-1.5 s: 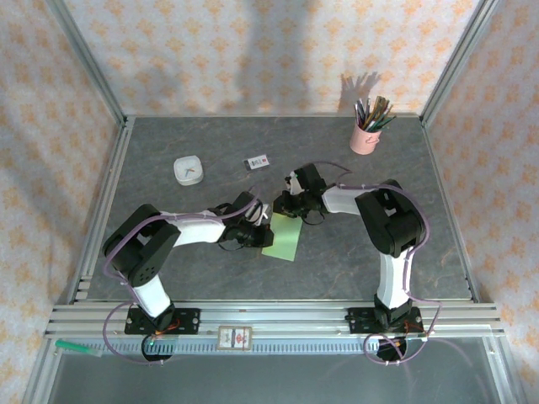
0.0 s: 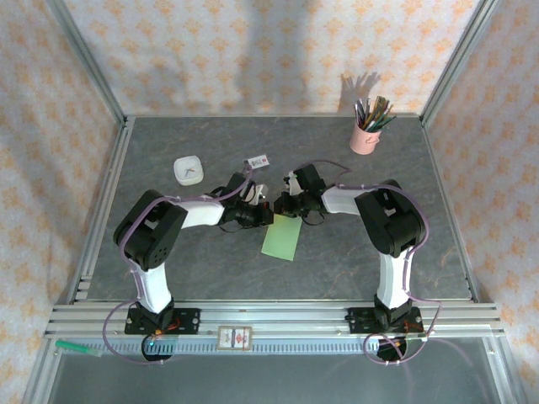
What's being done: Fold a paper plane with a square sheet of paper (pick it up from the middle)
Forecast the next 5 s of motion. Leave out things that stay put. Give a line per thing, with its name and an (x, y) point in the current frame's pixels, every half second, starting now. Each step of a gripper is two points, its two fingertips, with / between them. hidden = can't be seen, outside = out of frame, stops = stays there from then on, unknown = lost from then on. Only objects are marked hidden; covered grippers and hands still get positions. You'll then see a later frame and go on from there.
robot's left gripper: (274, 221)/(274, 221) (271, 227)/(271, 227) (267, 239)/(267, 239) (266, 250)/(266, 250) (262, 256)/(264, 256) (275, 229)/(277, 229) (274, 228)/(276, 228) (260, 230)/(264, 228) (270, 214)/(275, 212) (271, 224)/(276, 222) (269, 227)/(274, 225)
robot's right gripper: (274, 211)/(275, 212) (275, 212)/(276, 212) (275, 211)/(276, 212) (275, 211)/(275, 212) (274, 211)/(275, 211) (271, 212)/(274, 212) (287, 198)/(294, 199) (293, 217)/(301, 217) (298, 216)/(313, 218) (295, 223)/(312, 227) (281, 244)/(295, 248)

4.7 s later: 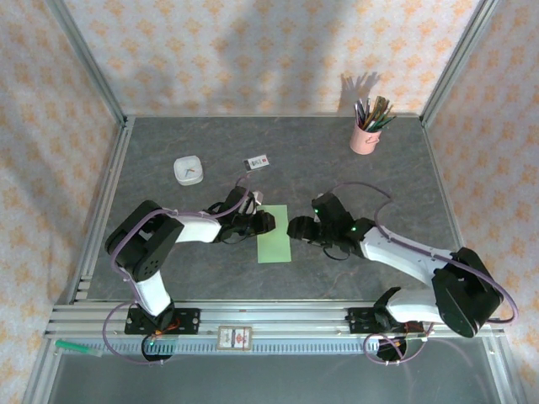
robot's left gripper: (270, 226)/(275, 224) (270, 227)/(274, 225) (270, 226)/(274, 225) (270, 226)/(274, 225) (270, 226)/(274, 225) (270, 226)/(274, 225) (269, 227)/(274, 225) (269, 227)/(274, 226) (268, 227)/(274, 226) (260, 229)/(269, 233) (265, 246)/(276, 258)
robot's right gripper: (291, 230)/(307, 235) (278, 245)/(292, 249) (278, 249)/(291, 253) (277, 251)/(290, 255) (276, 251)/(289, 255) (276, 250)/(288, 254) (281, 254)/(290, 258) (282, 253)/(288, 256) (286, 253)/(286, 253) (283, 248)/(283, 248) (280, 241)/(280, 241)

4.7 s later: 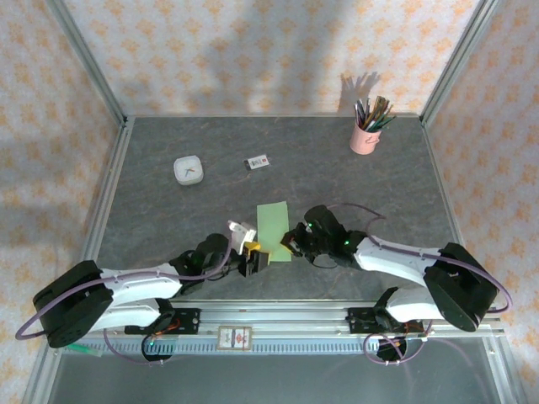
green folded paper: (273, 231) (271, 232) (270, 232) (275, 237) (281, 240) (283, 242) (282, 242) (282, 242) (282, 242) (284, 244) (289, 247)
robot's left gripper: (260, 245)/(270, 252) (265, 244)/(275, 254) (272, 242)/(278, 249) (276, 245)/(277, 247) (281, 248)/(281, 249) (284, 254)/(284, 254) (283, 255)/(284, 256) (281, 253)/(284, 257) (285, 257)/(285, 257) (288, 257)/(288, 258) (296, 258)/(296, 259)
robot's right gripper: (281, 243)/(281, 243) (280, 242)/(280, 242) (280, 242)/(280, 242) (280, 243)/(280, 243) (294, 225)/(299, 231) (286, 218)/(292, 222) (288, 226)/(292, 228) (288, 226)/(292, 228) (289, 226)/(292, 228) (287, 226)/(292, 227) (288, 222)/(294, 222)

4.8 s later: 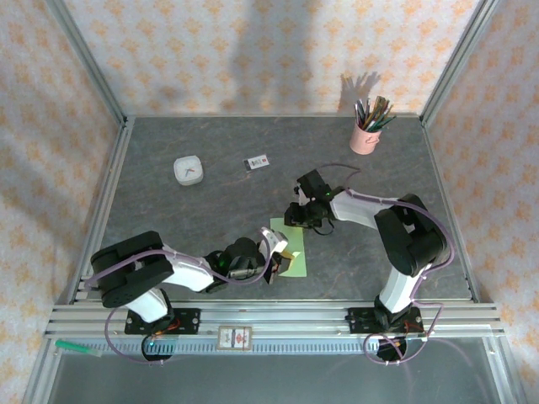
robot's left gripper: (294, 258)/(294, 258) (292, 254)/(292, 255) (281, 250)/(282, 251) stops

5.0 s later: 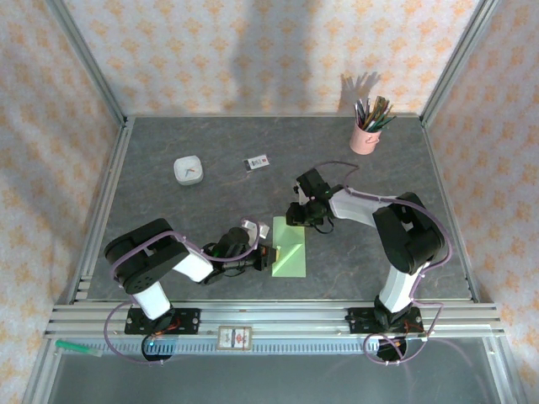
robot's right gripper: (290, 222)/(296, 222) (288, 216)/(295, 217) (295, 204)/(303, 205) (300, 228)/(300, 228) (287, 245)/(287, 245) (286, 250)/(286, 250) (287, 251)/(287, 251) (286, 248)/(286, 248) (287, 249)/(287, 249) (290, 248)/(290, 248) (293, 246)/(293, 246)

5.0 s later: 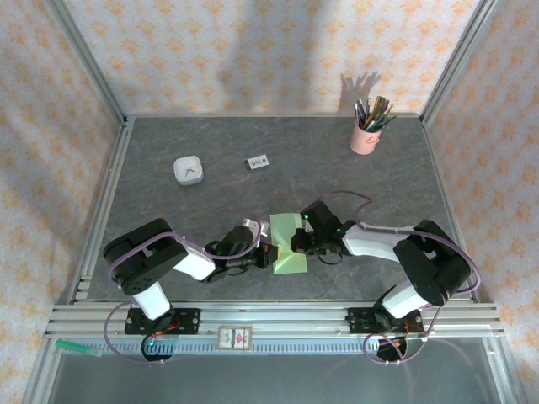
robot's right gripper: (293, 246)/(293, 246) (296, 244)/(296, 244) (296, 243)/(296, 243) (284, 257)/(284, 257) (279, 260)/(279, 260) (280, 260)/(280, 260) (284, 264)/(284, 264) (279, 266)/(279, 266) stops

